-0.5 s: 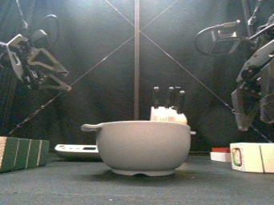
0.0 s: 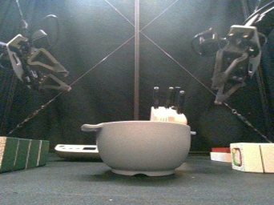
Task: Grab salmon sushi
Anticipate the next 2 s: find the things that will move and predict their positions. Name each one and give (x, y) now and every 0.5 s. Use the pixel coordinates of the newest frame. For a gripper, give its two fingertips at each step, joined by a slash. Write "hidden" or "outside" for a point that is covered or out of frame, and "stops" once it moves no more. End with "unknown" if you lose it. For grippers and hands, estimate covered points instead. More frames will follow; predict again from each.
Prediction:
robot's right gripper: (213, 82)/(217, 98) (212, 112)/(228, 122) (212, 132)/(229, 137) (208, 143)/(225, 146) (210, 147)/(226, 150)

